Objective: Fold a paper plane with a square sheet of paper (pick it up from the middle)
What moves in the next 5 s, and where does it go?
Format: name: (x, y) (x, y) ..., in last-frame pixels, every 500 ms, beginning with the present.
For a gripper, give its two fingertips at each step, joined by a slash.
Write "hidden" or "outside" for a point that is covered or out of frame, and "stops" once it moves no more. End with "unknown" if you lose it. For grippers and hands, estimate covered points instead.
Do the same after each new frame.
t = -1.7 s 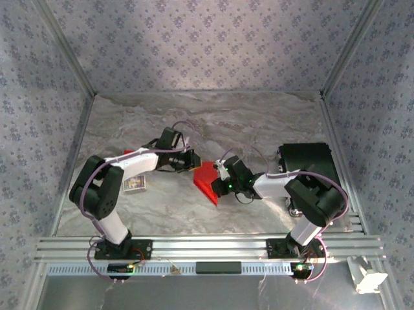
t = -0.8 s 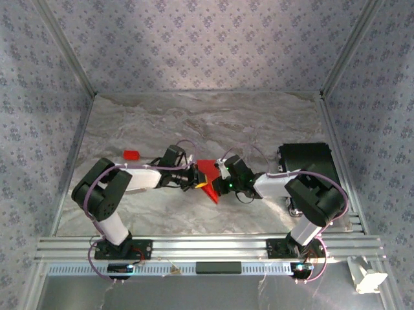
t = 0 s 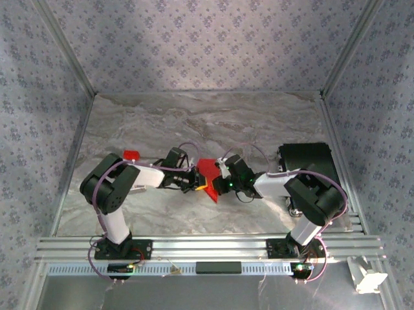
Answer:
robot's right gripper: (214, 184)/(214, 183) (216, 176)/(222, 175) (203, 192)/(203, 192) (206, 195)/(206, 195) (207, 196)/(207, 196) (211, 200)/(211, 200) (213, 199)/(213, 199) (211, 195)/(211, 196) (217, 201)/(217, 201) (211, 194)/(212, 194) (212, 195)/(212, 195)

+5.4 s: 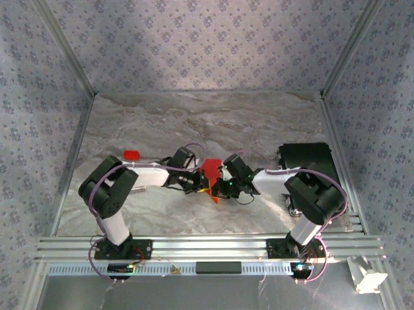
robot's left gripper: (209, 188)/(209, 188) (205, 185)/(205, 185) (200, 181)/(200, 181) (197, 177)/(197, 177) (195, 168)/(195, 168) (203, 180)/(203, 180) stops
robot's right gripper: (212, 195)/(212, 195) (212, 195)/(212, 195) (213, 194)/(213, 194) (213, 193)/(213, 193) (213, 194)/(214, 194) (214, 194)/(214, 194) (206, 188)/(206, 188) (210, 194)/(210, 194) (202, 187)/(203, 187) (214, 198)/(215, 198) (225, 194)/(227, 195)

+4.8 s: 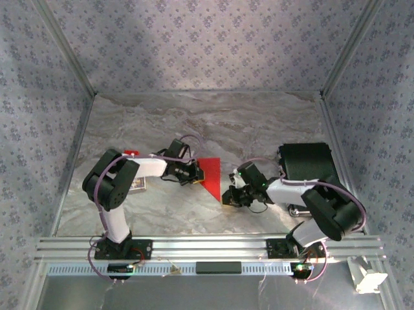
robot's left gripper: (203, 180)/(203, 180) (198, 182)/(202, 180) (184, 173)/(190, 169) (183, 173)/(189, 170) (185, 175)/(191, 171) (185, 179)/(191, 174) (187, 178)/(195, 172) (191, 177)/(197, 171) (195, 175)/(199, 172) (198, 171)/(200, 169) (201, 168)/(201, 168)
robot's right gripper: (222, 202)/(222, 203) (227, 185)/(235, 186) (221, 177)/(229, 177) (221, 176)/(227, 177) (216, 179)/(221, 180) (215, 180)/(217, 180) (216, 179)/(216, 179) (216, 178)/(217, 178) (217, 178)/(217, 178) (221, 173)/(227, 173) (218, 183)/(227, 178)

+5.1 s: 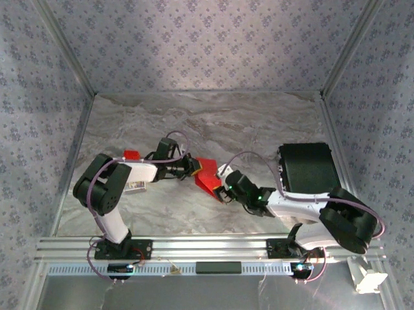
robot's left gripper: (202, 168)/(202, 168) (202, 168)/(203, 168) (202, 168)/(202, 168) (202, 168)/(202, 168) (201, 168)/(201, 168) (201, 168)/(201, 168) (201, 168)/(202, 167) (193, 166)/(199, 161) stops
robot's right gripper: (216, 188)/(224, 182) (212, 193)/(219, 186) (213, 191)/(218, 185) (213, 189)/(217, 186) (214, 189)/(218, 185) (215, 188)/(217, 186) (215, 187)/(216, 186) (216, 187)/(216, 187) (215, 185)/(215, 185) stops

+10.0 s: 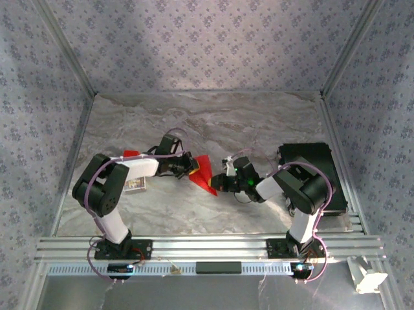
robot's left gripper: (198, 169)/(199, 168) (201, 171)/(202, 170) (205, 168)/(205, 168) (201, 169)/(201, 169) (198, 174)/(198, 174) (197, 175)/(197, 175) (197, 173)/(197, 173) (206, 165)/(206, 165) (208, 167)/(208, 167) stops

